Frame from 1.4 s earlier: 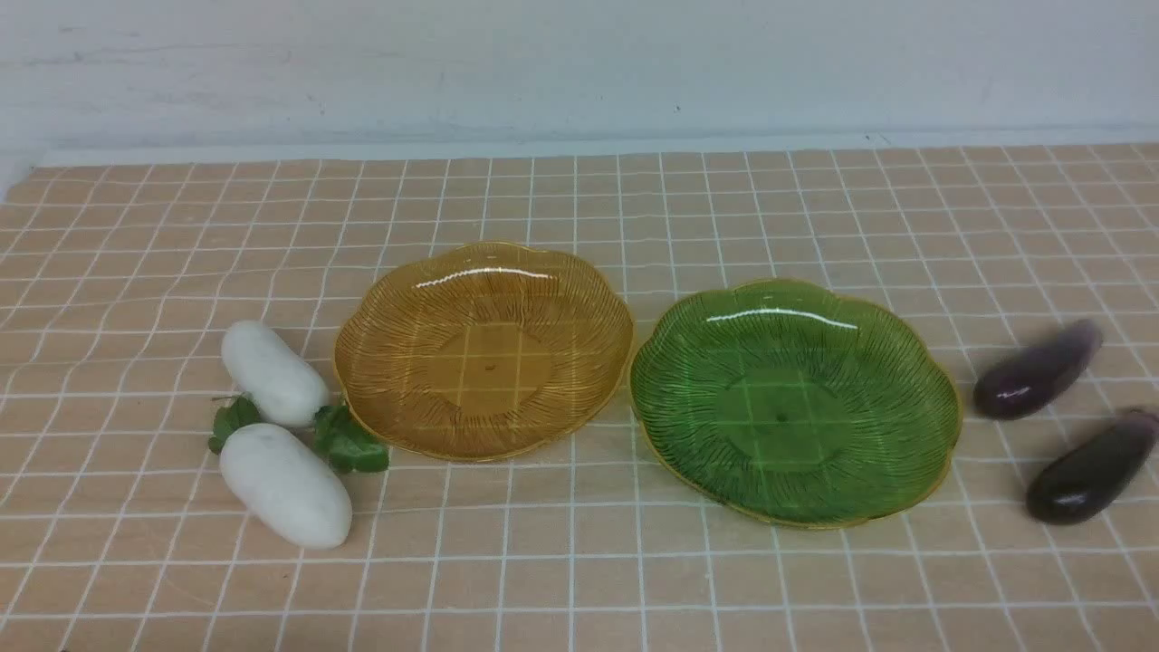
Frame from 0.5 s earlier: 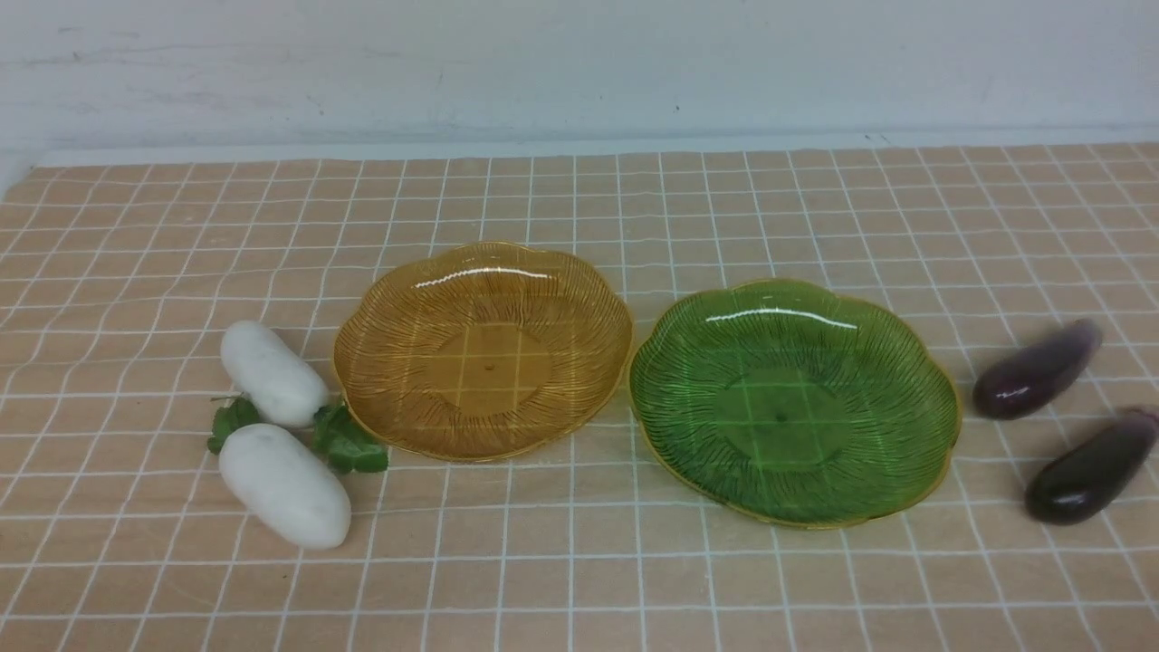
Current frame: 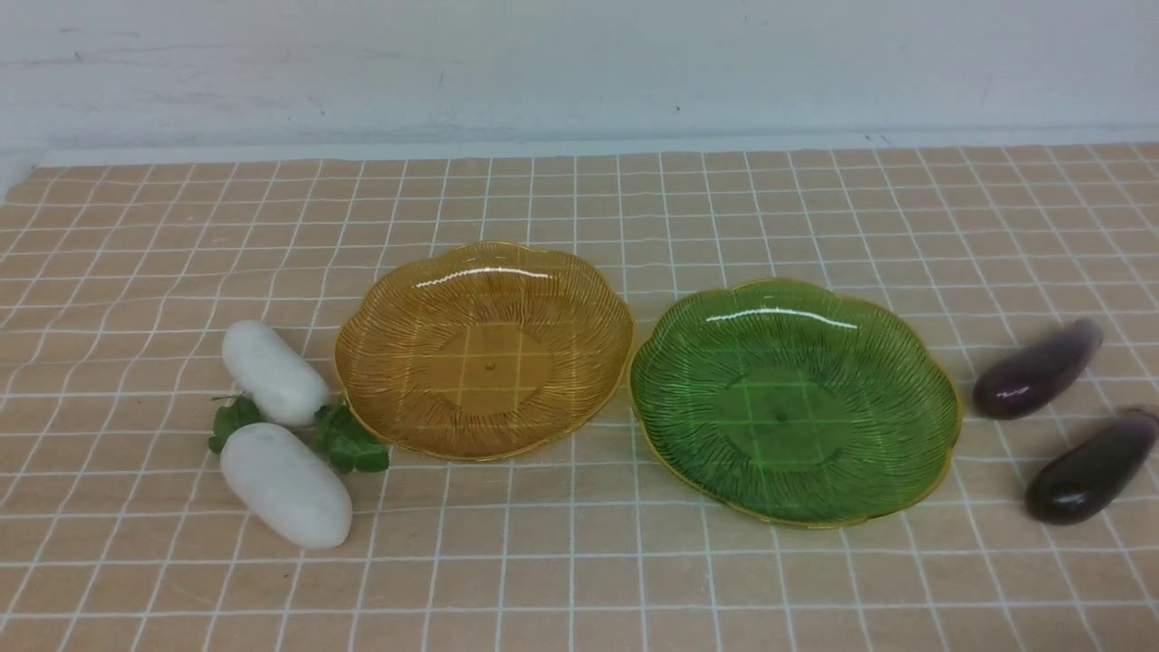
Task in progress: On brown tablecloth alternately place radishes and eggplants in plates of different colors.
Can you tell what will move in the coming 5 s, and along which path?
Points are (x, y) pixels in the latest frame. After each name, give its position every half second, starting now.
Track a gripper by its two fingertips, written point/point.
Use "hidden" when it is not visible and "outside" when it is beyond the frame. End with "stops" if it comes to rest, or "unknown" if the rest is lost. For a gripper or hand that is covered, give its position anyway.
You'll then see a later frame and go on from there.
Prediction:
white radish with green leaves: (282, 482) (282, 482) (282, 482) (282, 482) (277, 476) (280, 436) (334, 370) (443, 344) stops
white radish with green leaves: (288, 388) (288, 388) (288, 388) (288, 388) (297, 382) (302, 379) (298, 380) (288, 385) (286, 386) (282, 387) (259, 392)
robot's left gripper: (166, 375)/(166, 375) (176, 485)/(176, 485) (160, 476)/(170, 471) (218, 508)/(305, 463) (244, 498)/(320, 447) (249, 494)/(292, 470) (393, 288)/(436, 273) (434, 334)/(503, 314) (286, 294)/(294, 290) (217, 341)/(269, 320) (249, 398)/(302, 371)

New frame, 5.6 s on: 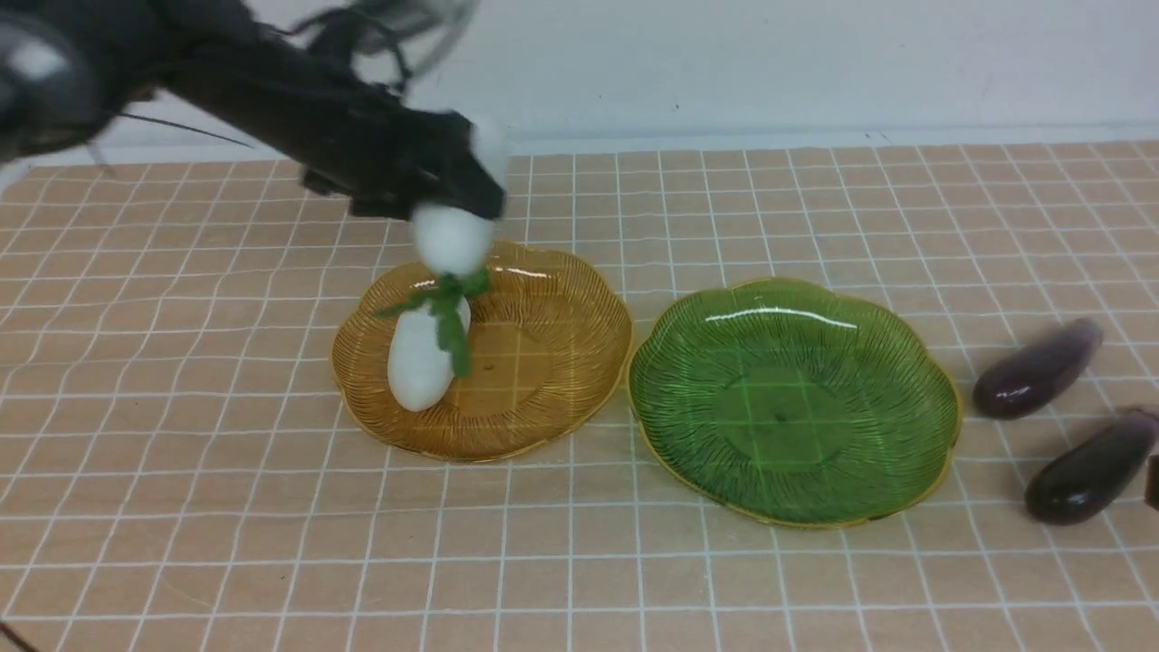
white radish with green leaves: (455, 221) (481, 294) (502, 353) (502, 352) (509, 356) stops
dark purple eggplant: (1092, 469) (1092, 469) (1092, 469) (1092, 469) (1106, 455) (1015, 426) (735, 407) (776, 425) (818, 442) stops
purple eggplant: (1036, 371) (1036, 371) (1036, 371) (1036, 371) (1036, 371) (1036, 371) (1036, 371) (1033, 371) (1031, 371) (973, 302) (776, 330)
robot's left gripper: (488, 230)/(527, 226) (452, 310)/(519, 313) (377, 167)/(377, 167) (283, 303)/(283, 303) (249, 364)/(249, 364) (251, 346)/(251, 346) (256, 340)/(256, 340) (247, 355)/(247, 355) stops
robot's right gripper: outside outside outside (1123, 385)/outside (1081, 448)/(1146, 481) (1016, 313)/(1058, 334) (721, 309)/(785, 328) (1039, 271)/(1112, 294) (1007, 362)/(1063, 385) (837, 213)/(883, 224) (732, 286)/(807, 292)

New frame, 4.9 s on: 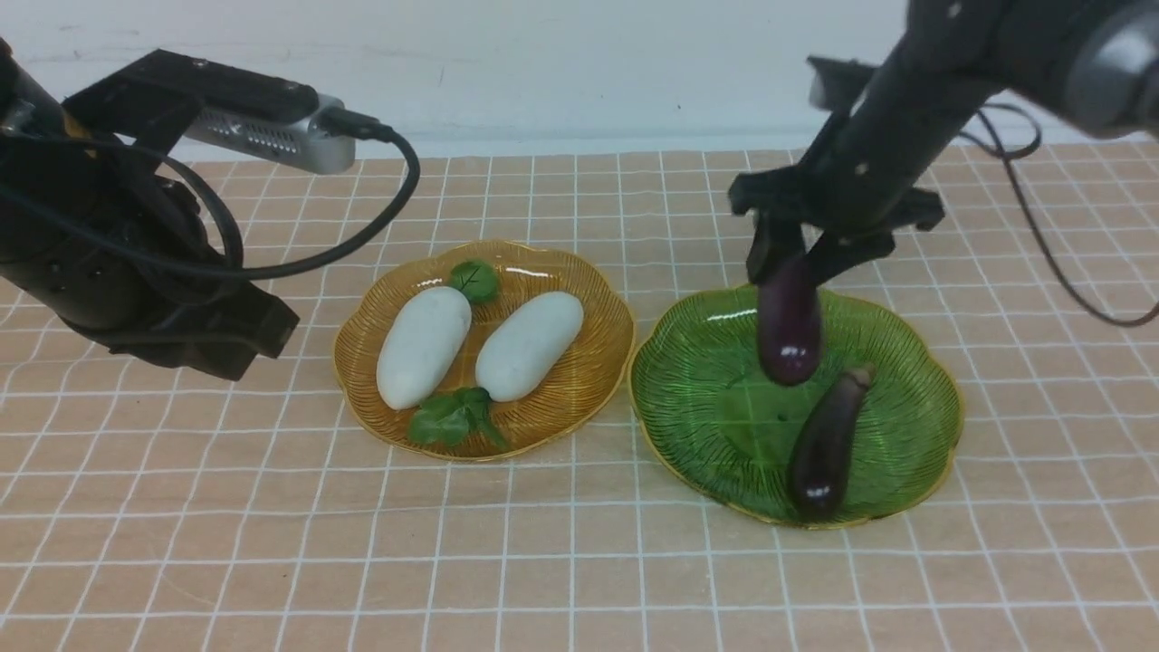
purple eggplant: (788, 313) (730, 395) (737, 405) (728, 397) (737, 409) (730, 400) (733, 404) (736, 407) (739, 411) (742, 413) (733, 404)
robot's left gripper: (247, 361)/(247, 361) (247, 407)/(247, 407) (291, 394)/(291, 394) (76, 342)/(76, 342) outside outside outside stops
robot's right gripper: (726, 292)/(797, 299) (1115, 141)/(1136, 138) outside outside outside outside outside outside outside outside outside

